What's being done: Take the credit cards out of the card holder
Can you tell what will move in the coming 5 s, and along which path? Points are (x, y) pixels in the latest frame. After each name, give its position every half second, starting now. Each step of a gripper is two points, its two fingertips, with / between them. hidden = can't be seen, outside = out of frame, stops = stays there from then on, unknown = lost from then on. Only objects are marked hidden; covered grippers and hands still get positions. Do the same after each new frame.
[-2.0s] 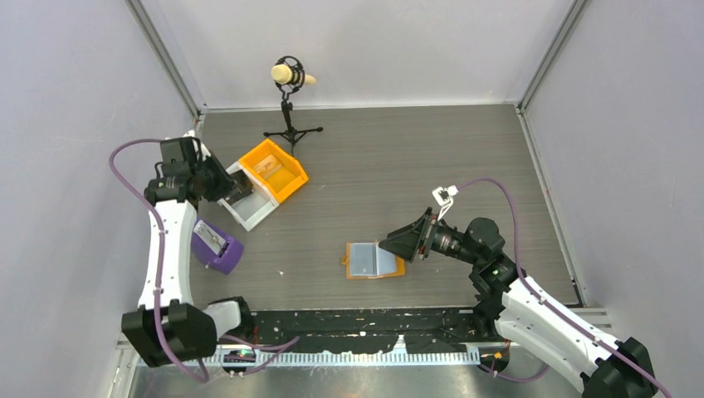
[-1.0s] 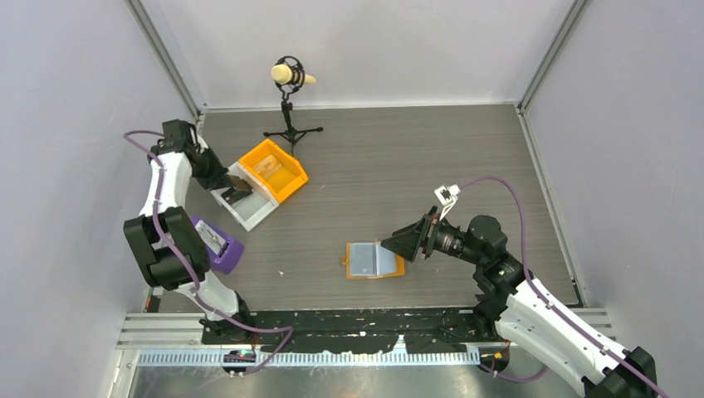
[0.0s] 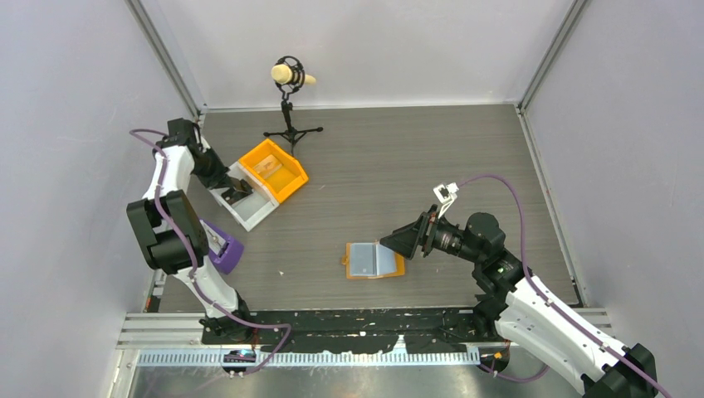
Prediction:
robot's left gripper: (233, 185)/(234, 184) (232, 182)/(233, 182) (233, 173)/(234, 173) (231, 173)/(231, 173) (233, 183)/(234, 182) (229, 187)/(234, 183) (225, 184)/(231, 179) (225, 176)/(242, 166) (271, 219)/(299, 216) (274, 237)/(300, 239) (271, 236)/(298, 238)
robot's right gripper: (381, 239)/(393, 232) (381, 239)/(393, 231) (381, 239)/(392, 232) (381, 240)/(392, 232) (382, 239)/(392, 230) (382, 239)/(392, 230) (381, 237)/(393, 230) (386, 229)/(406, 227) (380, 230)/(400, 231) (353, 256)/(377, 252) (349, 258)/(375, 255)

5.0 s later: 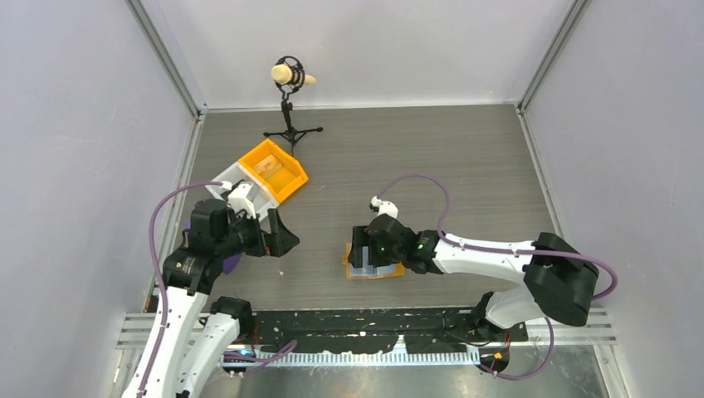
robot's left gripper: (272, 236)/(299, 238) (269, 235)/(296, 237) (269, 236)/(296, 237) (270, 236)/(295, 237) (273, 237)/(296, 237) (276, 238)/(297, 237) (290, 244)/(306, 242) (292, 242)/(308, 240) (276, 241)/(299, 244) stops
robot's right gripper: (350, 259)/(375, 256) (352, 258)/(376, 255) (348, 257)/(371, 254) (352, 258)/(374, 254) (358, 254)/(370, 252) (370, 249)/(385, 247) (390, 257)/(405, 256) (376, 244)/(391, 243) (353, 255)/(375, 252) (351, 262)/(374, 259) (354, 262)/(370, 259)

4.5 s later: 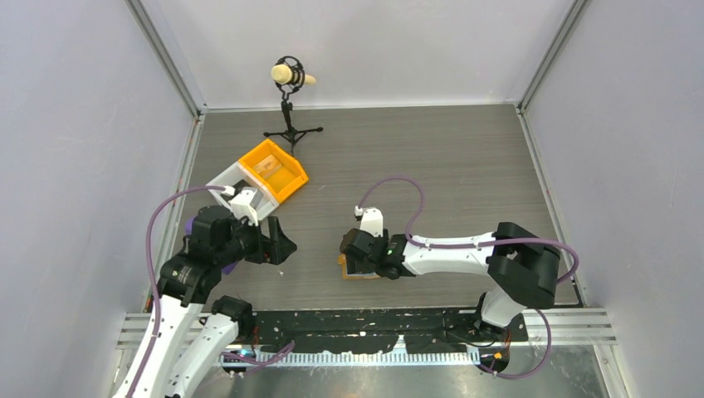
robot's right gripper: (351, 262)/(374, 258) (354, 262)/(370, 259) (353, 261)/(369, 258) (347, 262)/(368, 257) (347, 262)/(362, 259) (347, 264)/(368, 259) (341, 267)/(363, 261) stops

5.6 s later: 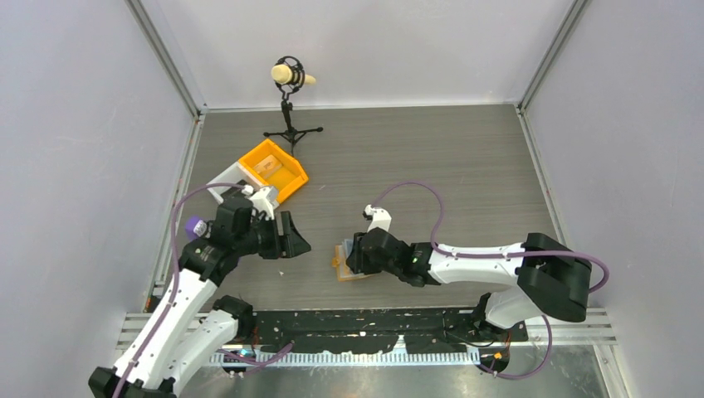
robot's left gripper: (293, 247)/(310, 246) (324, 241)/(331, 240) (341, 236)/(345, 235) (346, 241)/(350, 241) (350, 247)/(355, 247) (344, 246)/(350, 246) (340, 241)/(347, 241) (340, 249)/(347, 249) (350, 252)/(357, 252) (356, 251)/(364, 250) (357, 258)/(368, 258)
robot's right gripper: (348, 261)/(358, 260) (351, 262)/(360, 261) (350, 261)/(360, 260) (348, 261)/(360, 259) (353, 258)/(367, 256) (378, 254)/(389, 253) (379, 251)/(385, 251) (370, 256)/(374, 256) (375, 261)/(379, 261) stops

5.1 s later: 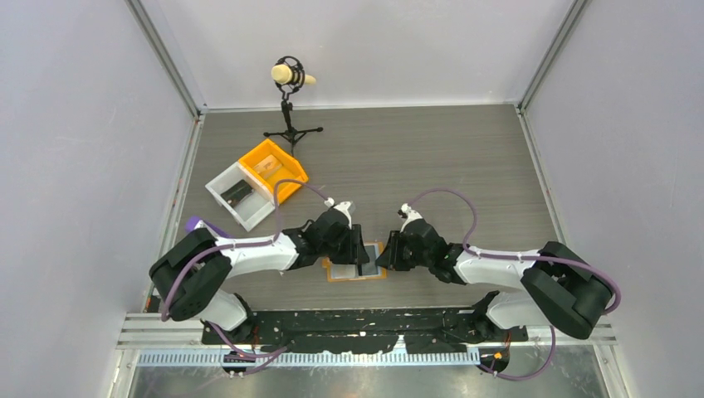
robot's left gripper: (357, 258)/(368, 258) (351, 254)/(365, 254) (350, 257)/(363, 256) (352, 257)/(364, 256) (354, 260)/(359, 259) (359, 259)/(359, 259) (362, 263)/(362, 263) (363, 263)/(366, 262) (362, 263)/(363, 263) (357, 262)/(358, 262) (353, 260)/(353, 260)

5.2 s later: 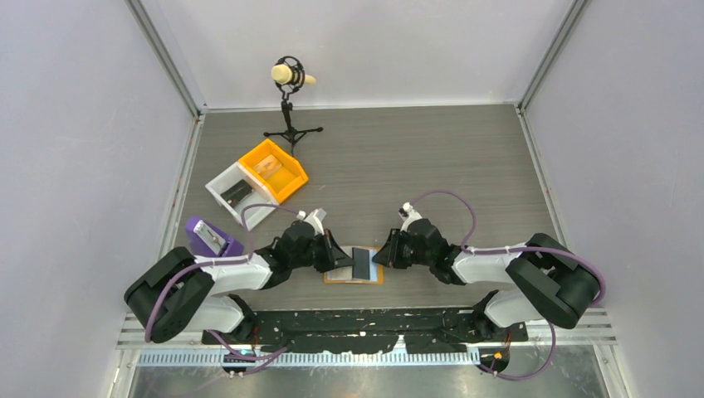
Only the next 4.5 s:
black credit card: (361, 264) (362, 267) (363, 271) (363, 271) (362, 270) (362, 269) (349, 262) (338, 248) (333, 238) (338, 238)
robot's left gripper: (353, 260)/(353, 260) (350, 261)/(351, 261) (353, 267)/(354, 266) (357, 268)/(358, 268) (356, 267)/(357, 267) (356, 265)/(356, 265) (341, 260)/(342, 260) (332, 249)/(332, 249) (324, 238)/(324, 238) (331, 239)/(331, 238)
robot's right gripper: (374, 258)/(377, 258) (376, 258)/(379, 258) (377, 262)/(379, 262) (368, 270)/(371, 270) (367, 268)/(370, 268) (369, 267)/(372, 267) (373, 265)/(377, 264) (354, 240)/(364, 225) (350, 263)/(353, 235) (342, 259)/(344, 241)

